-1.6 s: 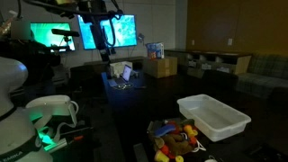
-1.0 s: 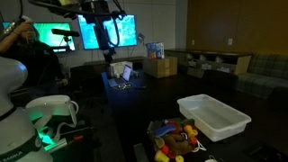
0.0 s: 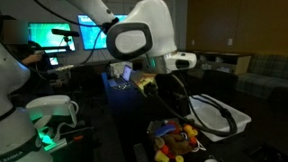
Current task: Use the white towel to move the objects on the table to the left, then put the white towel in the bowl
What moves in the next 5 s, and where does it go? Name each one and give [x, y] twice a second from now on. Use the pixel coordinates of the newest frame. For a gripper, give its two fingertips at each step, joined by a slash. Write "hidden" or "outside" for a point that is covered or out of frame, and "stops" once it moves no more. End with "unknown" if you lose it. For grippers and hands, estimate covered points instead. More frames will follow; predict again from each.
white towel: [211, 160] hidden hidden hidden hidden hidden hidden hidden hidden hidden [160, 159]
gripper: [183, 122]/[169, 109] outside/[188, 145] outside outside outside outside outside outside outside outside outside

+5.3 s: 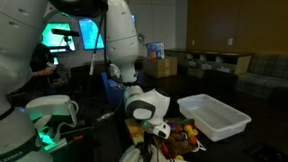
white towel: [148, 157] [141, 147] [134, 133] [138, 126] [145, 121] [158, 124] [180, 143] [193, 153] [189, 158] [187, 156] [181, 151]
brown plush toy: [176, 144] [178, 137] [178, 136] [178, 135] [178, 135] [178, 135] hidden [178, 135] hidden hidden hidden
blue toy: [166, 129] [164, 120] [159, 119] [158, 118] [158, 118] [158, 118] [158, 118] [158, 118] [158, 118] [158, 118] hidden
yellow tub: hidden [158, 141] [155, 135] [154, 134] [154, 134] [154, 134] [154, 134] [154, 134] [154, 134] [153, 133] [149, 131]
white cord: [198, 147] [200, 145] [200, 144] [200, 144] [200, 144] [200, 144] hidden hidden [200, 144] [199, 144] [196, 139]
orange lid: [164, 149] hidden [149, 138] [148, 137] [148, 137] stops
gripper: [140, 156]/[140, 156] [142, 139]/[142, 139] [141, 124]/[141, 124] [140, 113]/[140, 113] [148, 107]/[148, 107] [158, 107]/[158, 107] [176, 124]/[175, 124] [194, 152]/[194, 151] outside outside [169, 150]/[169, 150]

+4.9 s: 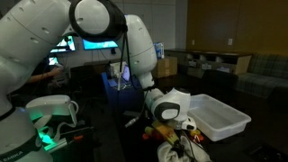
white towel: [183, 152] [169, 143] [158, 133] [153, 126] [157, 125] [160, 125] [170, 131] [185, 141] [189, 148] [187, 148] [183, 142]
yellow tub: [150, 131] [145, 128] [140, 126] [136, 124] [137, 123] [139, 122] stops
white cord: [196, 140] [191, 137] [182, 133] [174, 126] hidden hidden hidden [171, 122] [171, 122] [170, 122] [167, 121]
orange lid: [145, 136] [145, 136] [141, 134] [138, 132] stops
gripper: [171, 152]/[170, 152] [160, 139]/[160, 139] [153, 128]/[153, 128] [147, 119]/[147, 119] [152, 116]/[152, 116] [162, 114]/[162, 114] [171, 117]/[171, 116] [187, 127]/[186, 127] [197, 140]/[197, 139] [204, 146]/[203, 146] [199, 142]/[199, 141]

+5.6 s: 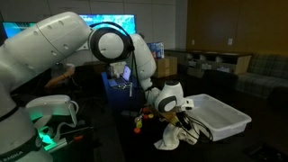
white towel: [177, 135] [170, 128] [165, 123] [169, 124] [181, 133] [192, 148] [186, 157] [169, 156] [152, 145] [142, 129] [139, 119]
brown plush toy: [158, 110] [155, 108] hidden [147, 99] [147, 99] [147, 99] hidden hidden hidden [147, 99] [147, 99]
white cord: [163, 119] [156, 115] [153, 112] [153, 112] [153, 112] [153, 112] [153, 112] hidden hidden [153, 112] [153, 112]
gripper: [183, 127]/[183, 127] [173, 120]/[173, 120] [168, 115]/[168, 115] [178, 114]/[177, 114] [185, 121]/[185, 121] [199, 139]/[198, 139] outside [160, 159]/[160, 158] [137, 137]/[137, 137] [131, 120]/[131, 120] [132, 107]/[132, 107]

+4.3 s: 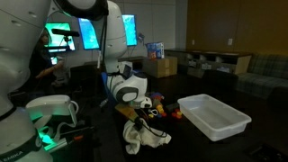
white towel: [144, 136] [139, 121] [139, 117] [140, 113] [152, 118] [169, 125] [175, 129] [173, 128] [170, 123] [167, 117] [167, 110]
gripper: [133, 127]/[132, 127] [131, 112]/[131, 112] [133, 104]/[132, 104] [140, 104]/[140, 103] [155, 107]/[154, 107] [174, 114]/[174, 114] [182, 120]/[182, 120] [177, 122]/[177, 122] [178, 121]/[177, 121] [173, 115]/[173, 115] [164, 107]/[163, 107]

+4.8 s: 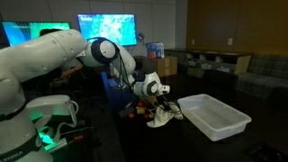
white towel: [165, 114] [169, 105] [173, 95] [180, 86] [202, 81] [211, 92] [214, 103] [214, 113] [215, 117] stops
gripper: [167, 110]/[166, 110] [164, 103]/[164, 103] [171, 92]/[171, 92] [182, 76]/[182, 75] [204, 68]/[204, 67] [218, 79]/[215, 77] [222, 81]/[211, 78] [224, 70]/[209, 68] [216, 70]/[200, 68] [204, 75]/[190, 71] [192, 88]/[178, 81]

